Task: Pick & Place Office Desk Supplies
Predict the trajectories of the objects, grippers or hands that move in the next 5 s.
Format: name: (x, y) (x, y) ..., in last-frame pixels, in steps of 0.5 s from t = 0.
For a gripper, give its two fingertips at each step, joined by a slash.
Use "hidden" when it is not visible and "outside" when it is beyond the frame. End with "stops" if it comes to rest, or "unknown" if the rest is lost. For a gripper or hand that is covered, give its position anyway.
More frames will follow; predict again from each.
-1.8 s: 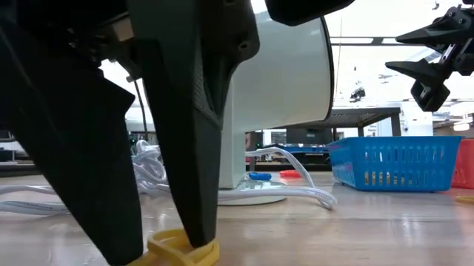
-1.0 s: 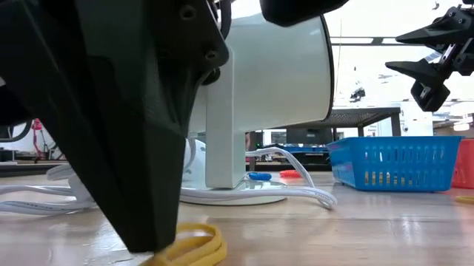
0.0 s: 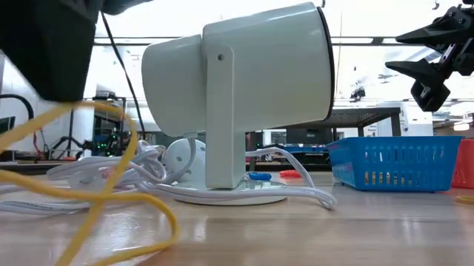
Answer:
yellow rubber band: (80, 192) (137, 131) (298, 89) (332, 55) (334, 36) (336, 17) (363, 24) (369, 56) (368, 94) (363, 122) (355, 137)
robot's left gripper: (74, 94)/(75, 94) (151, 2)/(151, 2) outside outside outside outside outside (347, 11)/(347, 11) (353, 58)/(353, 58) (344, 83)/(344, 83) (342, 102)/(342, 102)

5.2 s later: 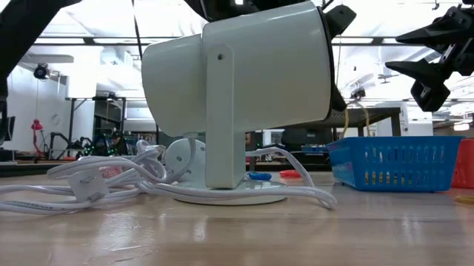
yellow rubber band: (355, 142) (358, 152) hidden hidden hidden hidden hidden hidden hidden hidden hidden
robot's left gripper: (341, 105)/(341, 105) (339, 127)/(339, 127) (337, 132)/(340, 130) (335, 133)/(345, 124) (339, 106)/(349, 97) (326, 29)/(332, 16) (229, 6)/outside (158, 6)/outside (153, 24)/(146, 9) (145, 80)/(146, 69) (163, 94)/(167, 88)

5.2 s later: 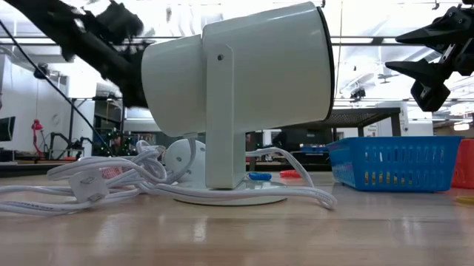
robot's left gripper: (170, 114)/(174, 109) (190, 148)/(191, 145) (203, 166)/(204, 164) (207, 166)/(203, 164) (208, 166)/(203, 165) (210, 179)/(206, 177) (208, 180)/(208, 179) (210, 164)/(210, 163) (213, 145)/(213, 145) (210, 96)/(210, 96) (211, 82)/(211, 82)

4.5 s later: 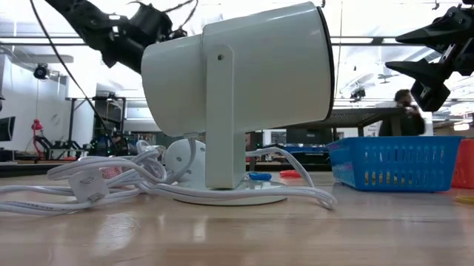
robot's left gripper: (210, 96)/(210, 96) (211, 82)/(211, 82) (196, 117)/(197, 116) (201, 150)/(206, 145) (208, 161)/(208, 161) (216, 151)/(213, 152) (215, 171)/(212, 172) (212, 175)/(210, 175) (210, 177)/(209, 177) (210, 177)/(210, 177) (214, 159)/(214, 159)

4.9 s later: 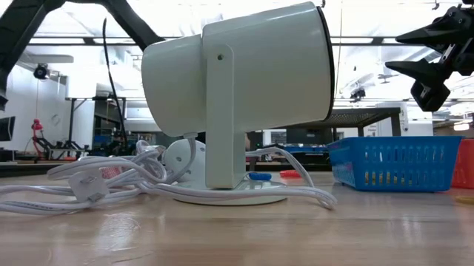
yellow rubber band: hidden hidden hidden hidden hidden hidden (335, 13) (368, 43) (384, 83) (375, 112) (375, 119)
robot's left gripper: (213, 164)/(213, 164) (218, 138)/(218, 138) (221, 117)/(221, 117) (240, 87)/(240, 87) (270, 40)/(270, 40) (302, 9)/(302, 9) outside (376, 11)/(376, 10) (384, 61)/(384, 61) (376, 89)/(376, 89) (373, 96)/(374, 95)

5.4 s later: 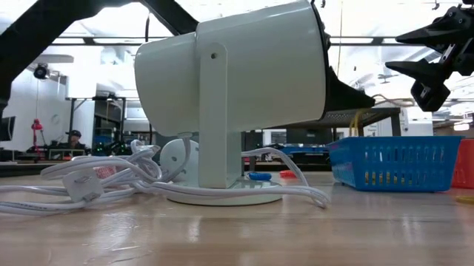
yellow rubber band: (374, 123) (375, 145) hidden hidden hidden hidden hidden hidden hidden hidden hidden
robot's left gripper: (371, 98)/(372, 98) (363, 122)/(363, 122) (355, 137)/(356, 137) (357, 135)/(357, 135) (358, 128)/(360, 129) (357, 59)/(359, 54) (325, 54)/(328, 48) (241, 29)/(241, 23) (191, 60)/(190, 55) (148, 56)/(143, 50) (129, 56)/(125, 51)

